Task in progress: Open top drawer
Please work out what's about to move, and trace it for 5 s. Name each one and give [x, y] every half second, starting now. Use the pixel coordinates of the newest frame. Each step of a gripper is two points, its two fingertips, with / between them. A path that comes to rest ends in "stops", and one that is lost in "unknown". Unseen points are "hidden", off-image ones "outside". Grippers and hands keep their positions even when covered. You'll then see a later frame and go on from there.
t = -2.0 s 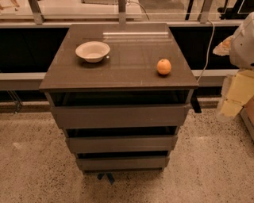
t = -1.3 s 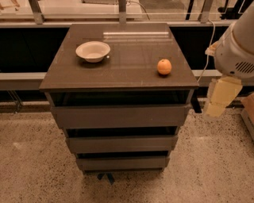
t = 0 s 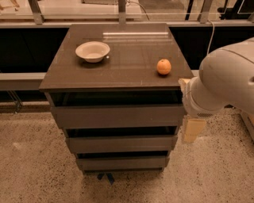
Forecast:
robot gripper with yellow fingers: [180, 81]/[187, 142] [168, 89]/[177, 146] [155, 96]/[163, 150] [142, 101]/[150, 152] [133, 103]/[142, 151] [127, 100]/[137, 146] [124, 95]/[134, 137] [122, 95]/[130, 129] [123, 99]/[129, 125] [120, 105]/[127, 130] [117, 119]/[126, 145]

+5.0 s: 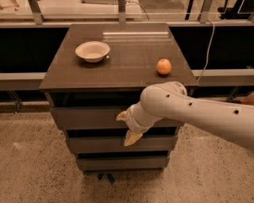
robot gripper with yellow fingers: [117, 119]/[126, 145] [118, 120]/[129, 152] [118, 110]/[130, 153] [118, 103]/[128, 148] [118, 104]/[126, 139] [119, 104]/[123, 130] [119, 105]/[121, 121] [119, 105]/[122, 121] [119, 106]/[122, 122] [121, 100]/[128, 135] [122, 95]/[129, 138]

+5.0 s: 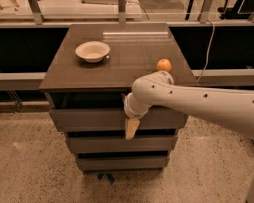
grey top drawer: [120, 114] [120, 115] [120, 116] [120, 119] stops
robot gripper with yellow fingers: [122, 95]/[129, 138] [121, 103]/[126, 135] [120, 109]/[123, 137] [111, 115]/[116, 143] [111, 111]/[116, 148] [116, 110]/[121, 153] [123, 116]/[126, 153] [123, 119]/[126, 147] [123, 121]/[126, 147] [125, 116]/[129, 149] [127, 111]/[132, 152]

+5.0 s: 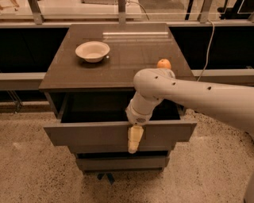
grey top drawer: [120, 121] [120, 121] [120, 121] [120, 123] [120, 125] [120, 126] stops
robot gripper with yellow fingers: [127, 111]/[132, 152] [127, 117]/[131, 141] [127, 122]/[131, 141] [125, 125]/[130, 146] [122, 128]/[128, 149] [121, 129]/[128, 148] [126, 126]/[131, 142] [131, 125]/[133, 127] [135, 120]/[137, 122] [133, 123]/[135, 125] [130, 130]/[132, 133]

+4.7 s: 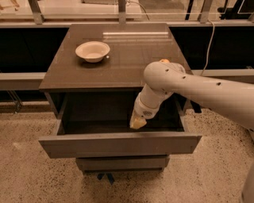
grey top drawer: [120, 126] [121, 129] [121, 130] [121, 131] [121, 131] [121, 131] [121, 131] [121, 131] [121, 132] stops
robot gripper with yellow fingers: [131, 125]/[134, 128] [129, 132]/[131, 135] [128, 137]/[131, 140] [129, 137]/[131, 140] [131, 130]/[133, 133] [132, 125]/[134, 128] [128, 127]/[131, 130] [125, 132]/[127, 135] [122, 138]/[125, 140] [120, 143]/[122, 146] [123, 141]/[126, 144]

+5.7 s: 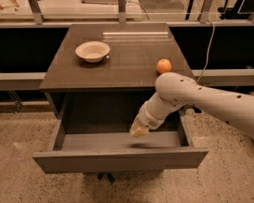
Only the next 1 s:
robot gripper with yellow fingers: [131, 133]/[134, 136] [132, 128]/[134, 132] [131, 127]/[133, 134]

